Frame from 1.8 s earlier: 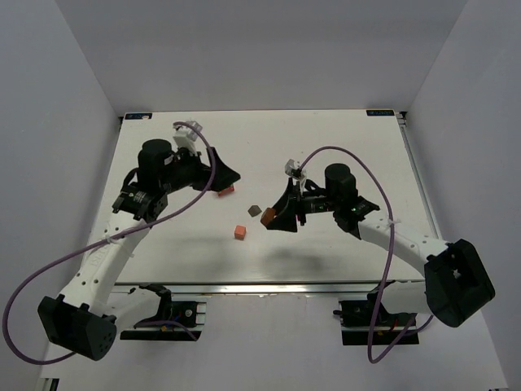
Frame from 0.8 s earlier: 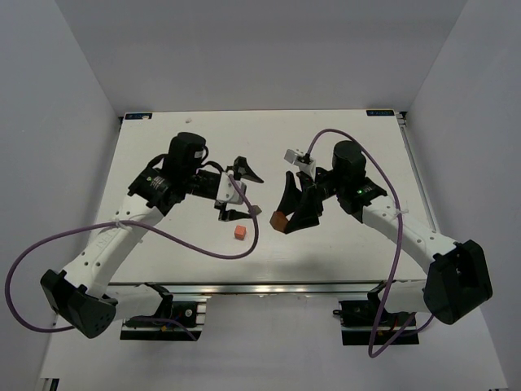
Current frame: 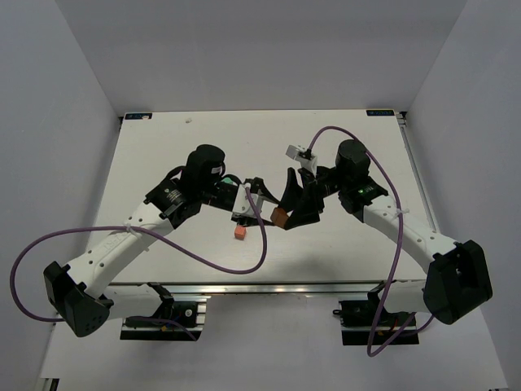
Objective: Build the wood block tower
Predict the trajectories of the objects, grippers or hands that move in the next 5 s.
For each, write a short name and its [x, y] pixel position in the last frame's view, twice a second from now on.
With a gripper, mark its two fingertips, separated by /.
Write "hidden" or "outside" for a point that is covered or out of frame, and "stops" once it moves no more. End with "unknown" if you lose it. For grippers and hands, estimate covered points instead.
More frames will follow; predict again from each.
brown wood block: [280, 217] [279, 218] [279, 218] [278, 219] [278, 219] [274, 212] hidden hidden hidden hidden [221, 177]
robot's left gripper: [281, 204]/[276, 224] [282, 205]/[276, 227] [281, 209]/[276, 226] [282, 209]/[274, 230] [281, 213]/[277, 226] [277, 207]/[274, 219] [255, 182]/[257, 192] [236, 165]/[241, 172] [228, 167]/[233, 174] [225, 169]/[229, 176] [224, 172]/[228, 180]
robot's right gripper: [282, 226]/[273, 216] [282, 226]/[273, 216] [282, 227]/[273, 216] [281, 226]/[272, 216] [280, 226]/[272, 216] [280, 212]/[275, 198] [287, 192]/[301, 182] [297, 187]/[317, 179] [301, 186]/[322, 178] stops

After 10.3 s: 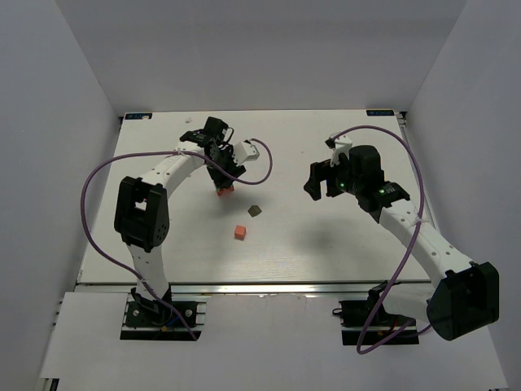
robot's left gripper: [223, 175]/[229, 187] [222, 172]/[228, 185] [220, 171]/[226, 183] [220, 171]/[226, 184] [220, 171]/[225, 184] [220, 171]/[225, 184] [220, 170]/[225, 183] [222, 159]/[230, 178] [221, 121]/[242, 136] [245, 199]/[271, 206] [225, 229]/[249, 235]
robot's right gripper: [305, 186]/[327, 178] [305, 186]/[327, 178] [305, 186]/[327, 178] [305, 186]/[327, 178] [305, 186]/[327, 178] [305, 186]/[326, 178] [305, 187]/[326, 178] [303, 188]/[324, 179] [307, 183]/[329, 175] [320, 190]/[345, 190] [321, 193]/[346, 193]

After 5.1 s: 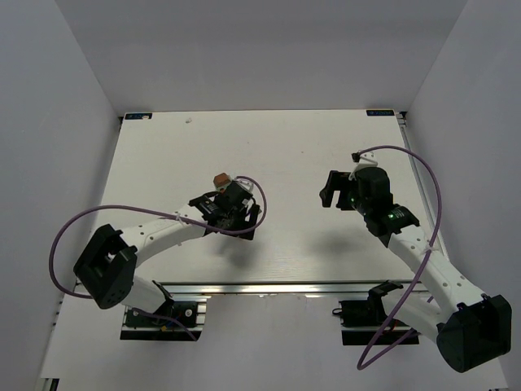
orange cube: hidden [240, 232] [274, 197] [274, 200] hidden hidden hidden [221, 171] stops
robot's left gripper: [226, 228]/[250, 234] [235, 228]/[247, 233] [254, 219]/[262, 224] [275, 195]/[279, 206] [279, 198]/[281, 210] [255, 149]/[265, 151] [210, 158]/[219, 154] [216, 172]/[225, 168] stops
robot's right gripper: [321, 193]/[346, 193] [322, 193]/[347, 193] [318, 199]/[341, 197] [293, 194]/[304, 188] [288, 199]/[293, 192] [300, 185]/[319, 187] [309, 190]/[331, 192] stops

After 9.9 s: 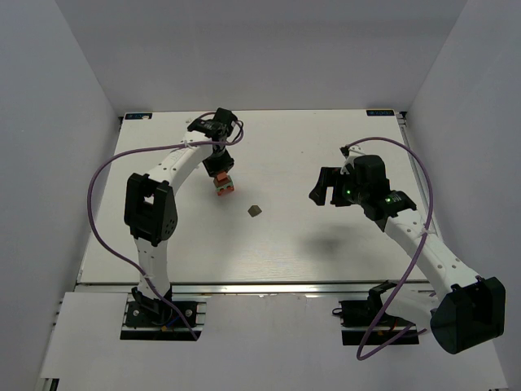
robot's left gripper: [216, 176]/[224, 172] [216, 177]/[224, 173] [215, 178]/[224, 174] [215, 178]/[225, 173] [214, 177]/[225, 172] [212, 178]/[226, 171] [208, 173]/[231, 163] [242, 166]/[271, 170] [256, 204]/[275, 218] [250, 206]/[268, 218] [254, 207]/[265, 216]

